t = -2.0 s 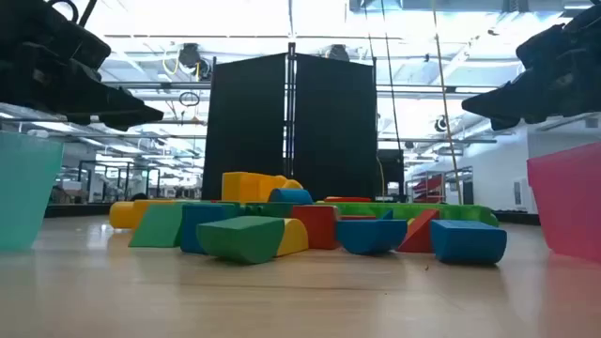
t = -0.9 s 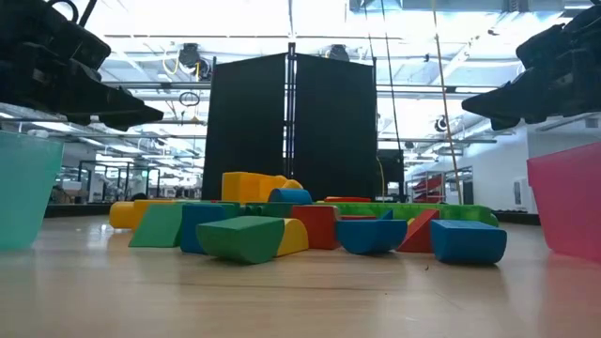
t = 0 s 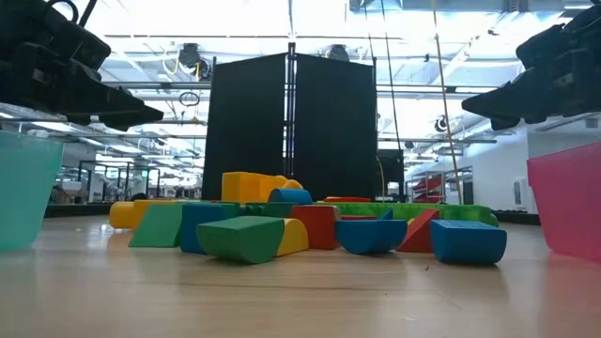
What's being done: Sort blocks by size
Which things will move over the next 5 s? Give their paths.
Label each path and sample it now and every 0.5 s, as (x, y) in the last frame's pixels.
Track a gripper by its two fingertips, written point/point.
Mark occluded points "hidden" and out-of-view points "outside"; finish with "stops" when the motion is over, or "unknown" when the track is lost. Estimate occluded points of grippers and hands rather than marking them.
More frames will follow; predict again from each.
robot's left gripper: (160, 118)/(140, 107) (160, 118)/(140, 107) (160, 16)/outside outside outside outside outside outside outside outside (176, 1)/outside
robot's right gripper: (464, 106)/(461, 109) (454, 96)/(454, 103) outside/(480, 7) outside outside outside/(425, 17) (487, 67)/(477, 75) (507, 151)/(484, 149) (480, 186)/(456, 182) (489, 213)/(463, 209) (494, 234)/(475, 229)

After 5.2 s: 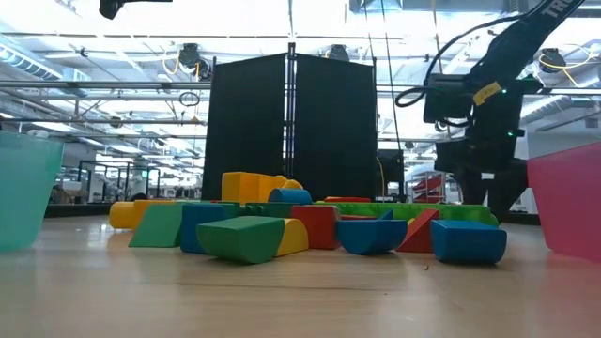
light green studded brick: (467, 218) (467, 218) (467, 218) (467, 218) (467, 218) (467, 218) (467, 218) (460, 217) (458, 199) (496, 72) hidden
robot's right gripper: (494, 234)/(479, 230) (459, 178)/(452, 177) (524, 36)/(515, 63) outside outside (466, 102)/(473, 119) (453, 186)/(467, 190) (452, 233)/(464, 231) (459, 223)/(466, 222) (557, 58)/(551, 88) outside

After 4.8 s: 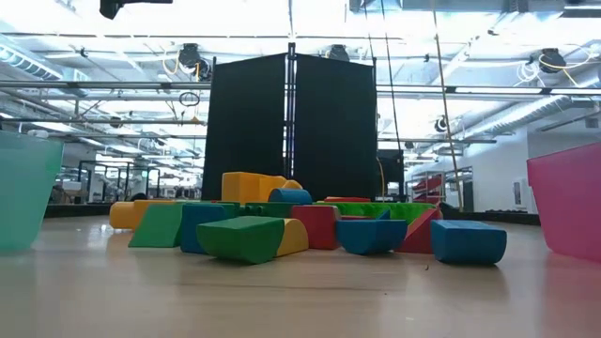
red rectangular block: hidden hidden hidden hidden hidden (462, 178) (531, 78) hidden hidden hidden hidden
robot's right gripper: outside outside (464, 81)/(491, 120) (405, 180)/(446, 187) (407, 237)/(448, 234) (421, 237)/(441, 236) (462, 89)/(476, 108) outside outside (436, 138)/(472, 144) (412, 186)/(444, 182)

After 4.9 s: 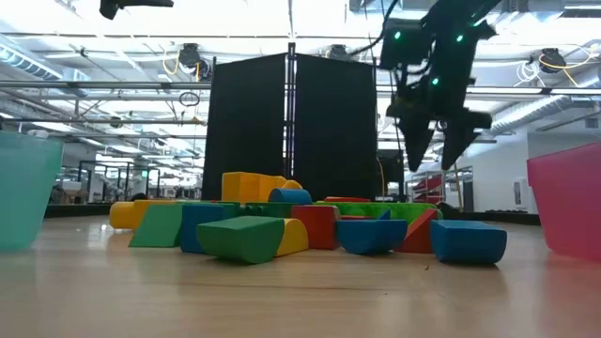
green block: hidden hidden hidden (458, 162) (541, 54) hidden hidden hidden hidden hidden hidden
robot's right gripper: (412, 175)/(444, 174) (414, 219)/(444, 209) (426, 229)/(439, 225) (437, 176)/(437, 176) (529, 68)/(529, 69) outside outside (399, 112)/(409, 123) (372, 165)/(384, 167) (378, 209)/(390, 206) (378, 230)/(392, 226)

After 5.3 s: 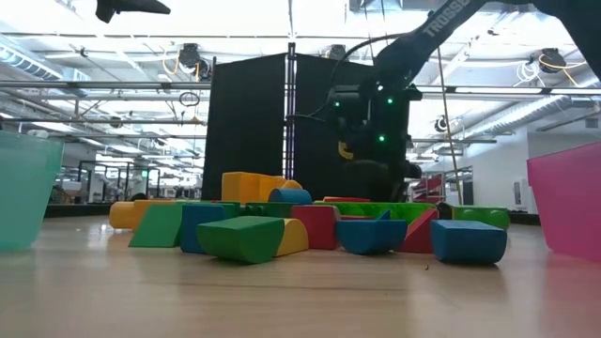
plain wooden block: hidden (431, 130) (494, 41) hidden hidden hidden hidden hidden hidden hidden hidden
light green two-stud brick: (481, 219) (481, 219) (481, 219) (481, 219) (481, 219) (481, 219) (481, 219) (476, 216) (469, 212) hidden hidden
robot's left gripper: (174, 13)/outside (173, 13)/outside (174, 13)/outside (174, 13)/outside (174, 13)/outside (174, 12)/outside (175, 13)/outside (181, 18)/outside stops
robot's right gripper: (385, 226)/(387, 225) (401, 130)/(403, 131) outside outside (598, 47)/(594, 86) (467, 145)/(468, 146) (483, 199)/(476, 197) (477, 225)/(474, 222) (458, 214)/(458, 214) (426, 121)/(426, 121) outside

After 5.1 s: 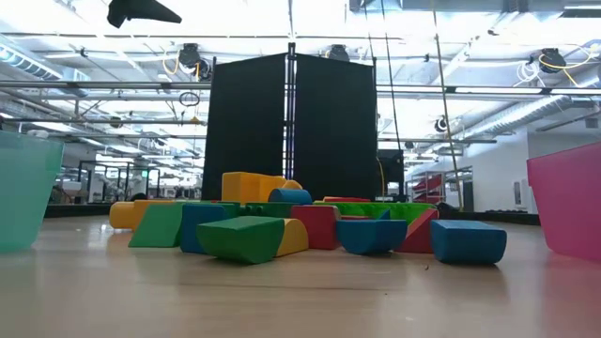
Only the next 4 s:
long green studded brick: (385, 216) (385, 216) (385, 216) (385, 216) (421, 162) (456, 107) (522, 57) hidden hidden
robot's right gripper: outside outside (400, 81)/(407, 106) (379, 192)/(385, 204) (380, 231)/(385, 231) (373, 186)/(379, 191) outside outside outside

